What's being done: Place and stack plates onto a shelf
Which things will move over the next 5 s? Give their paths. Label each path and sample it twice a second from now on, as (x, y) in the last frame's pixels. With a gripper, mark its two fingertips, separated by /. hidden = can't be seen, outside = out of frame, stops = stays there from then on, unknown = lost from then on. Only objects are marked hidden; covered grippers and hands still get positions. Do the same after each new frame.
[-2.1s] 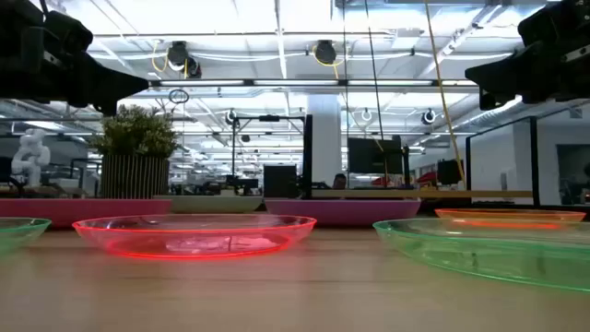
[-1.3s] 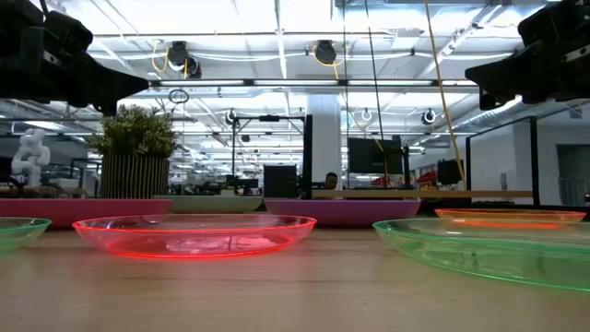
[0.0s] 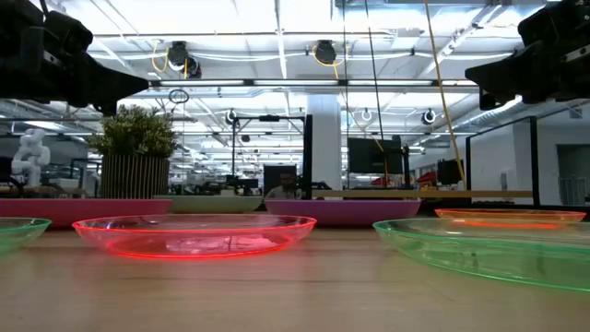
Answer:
robot's left gripper: (147, 86)/(147, 86) (147, 86)/(147, 86) (147, 86)/(147, 86) (147, 86)/(147, 86) (148, 84)/(147, 84) (148, 84)/(147, 84) (148, 84)/(147, 84) (149, 78)/(149, 78) (151, 27)/(151, 27) outside (206, 55)/(206, 55)
robot's right gripper: (472, 87)/(472, 87) (472, 87)/(472, 87) (472, 84)/(472, 84) (471, 68)/(471, 68) outside outside (402, 13)/(402, 13) (396, 51)/(396, 51) (414, 86)/(414, 86) (427, 117)/(427, 117) (422, 150)/(420, 151)

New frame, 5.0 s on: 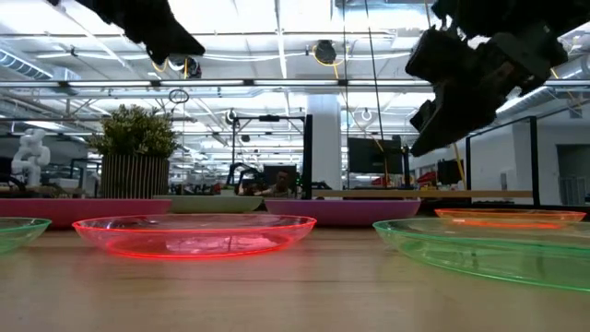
purple plate: (342, 211) (343, 211) (347, 211) (351, 202) (342, 160) (365, 128) (400, 97) (418, 115) (432, 144) (447, 160) (463, 173)
robot's left gripper: (206, 55)/(206, 55) (218, 79)/(218, 79) (218, 77)/(218, 77) (218, 77)/(218, 77) (216, 74)/(216, 74) (217, 58)/(217, 58) (218, 56)/(218, 56) (223, 51)/(223, 51) stops
robot's right gripper: (422, 150)/(420, 151) (430, 198)/(419, 196) (416, 208)/(410, 206) (410, 200)/(409, 200) (391, 147)/(391, 147) (405, 127)/(405, 127) (418, 91)/(418, 91) (426, 113)/(426, 113) (433, 145)/(433, 145) (444, 153)/(444, 153) (453, 168)/(453, 168)

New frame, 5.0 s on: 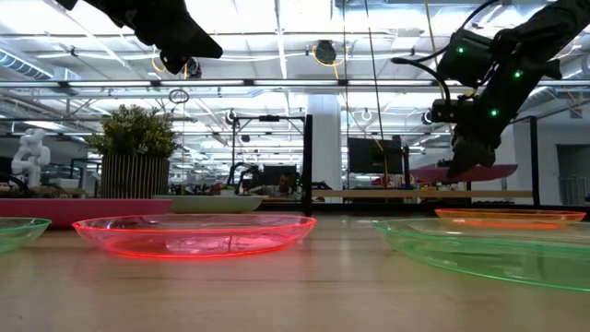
transparent pink plate: (195, 235) (195, 235) (195, 235) (195, 235) (195, 235) (195, 235) (195, 235) (197, 235) (199, 233) (209, 219) (258, 161)
robot's left gripper: (223, 54)/(223, 54) (223, 54)/(223, 53) (223, 55)/(223, 54) (229, 50)/(229, 50) (231, 41)/(231, 40) (199, 79)/(175, 62) (142, 138)/(74, 123) (147, 221)/(91, 232) (132, 239)/(77, 261) (130, 243)/(128, 244) (208, 169)/(207, 169)
robot's right gripper: (453, 168)/(453, 168) (455, 176)/(455, 176) (455, 177)/(455, 175) (450, 164)/(452, 160) (418, 113)/(417, 116) (403, 56)/(397, 64) (400, 61)/(393, 68) (399, 59)/(392, 64) (398, 58)/(392, 64) (399, 58)/(392, 64) (402, 46)/(395, 53)

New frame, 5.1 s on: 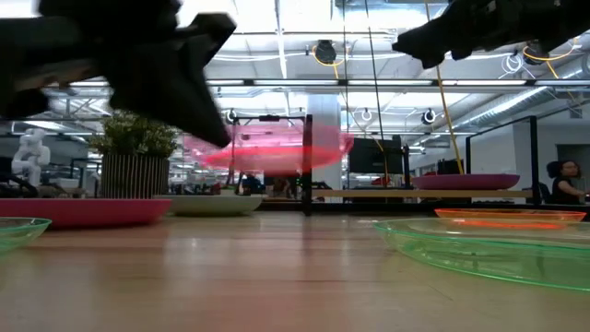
transparent pink plate: (267, 149) (323, 95) (357, 77) (376, 105) (385, 137) (378, 156) (368, 170) (360, 175) (359, 177) (359, 184) (359, 185)
robot's left gripper: (231, 141)/(231, 141) (318, 96)/(318, 96) (342, 80)/(342, 80) (378, 93)/(378, 93) (382, 141)/(382, 141) (382, 157)/(382, 157) (374, 166)/(374, 166) (367, 171)/(367, 172) (368, 172)/(369, 172) (368, 172)/(371, 175) (381, 115)/(385, 118)
robot's right gripper: (403, 40)/(397, 47) (419, 11)/(411, 19) outside/(417, 7) outside outside outside outside outside outside outside outside

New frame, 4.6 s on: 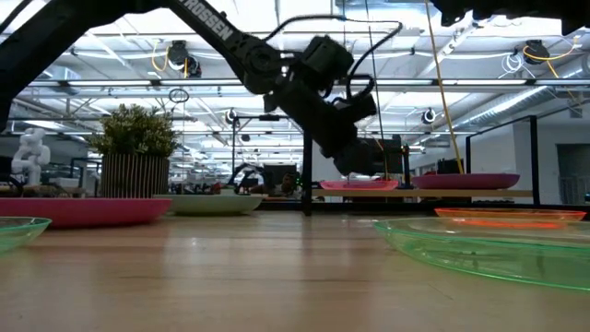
purple plate: hidden hidden hidden hidden hidden hidden hidden hidden (588, 109) (502, 101) (471, 79)
robot's left gripper: (372, 167)/(375, 170) (375, 108)/(378, 109) (340, 97)/(341, 95) (318, 75)/(316, 68) (312, 17)/(311, 2) outside outside (328, 9)/outside (382, 21)/(388, 11) (375, 18)/(389, 12) (329, 26)/(352, 29)
robot's right gripper: outside outside/(417, 2) (436, 21)/(425, 34) (504, 14)/(483, 39) outside outside outside outside outside (477, 66)/(477, 66) (451, 21)/(451, 21)

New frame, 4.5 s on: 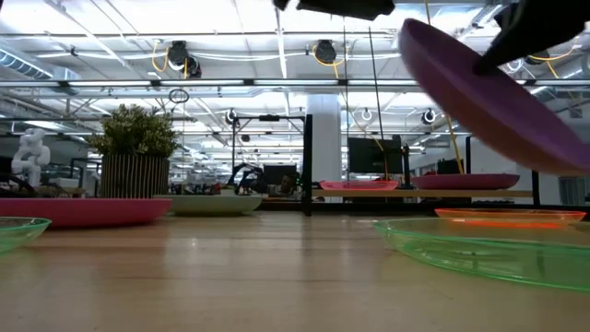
purple plate: (502, 101) (471, 79) (440, 56) (409, 33) (405, 38) (402, 43) (393, 83) (389, 88) (386, 93) (383, 97) (381, 100)
robot's left gripper: (375, 18)/(389, 12) (329, 26)/(352, 29) (336, 34)/(360, 32) (348, 45)/(368, 43) (348, 58)/(350, 58) (333, 58)/(335, 57) (318, 108)/(319, 108) (312, 116)/(313, 116) (317, 113)/(318, 112) stops
robot's right gripper: (477, 66)/(477, 66) (451, 21)/(451, 21) (453, 10)/(453, 10) (452, 7)/(452, 7) (448, 20)/(448, 19) (446, 18)/(448, 17) (460, 24)/(451, 21) (493, 69)/(468, 61) (476, 129)/(457, 108) (454, 130)/(446, 118) (448, 131)/(447, 130)

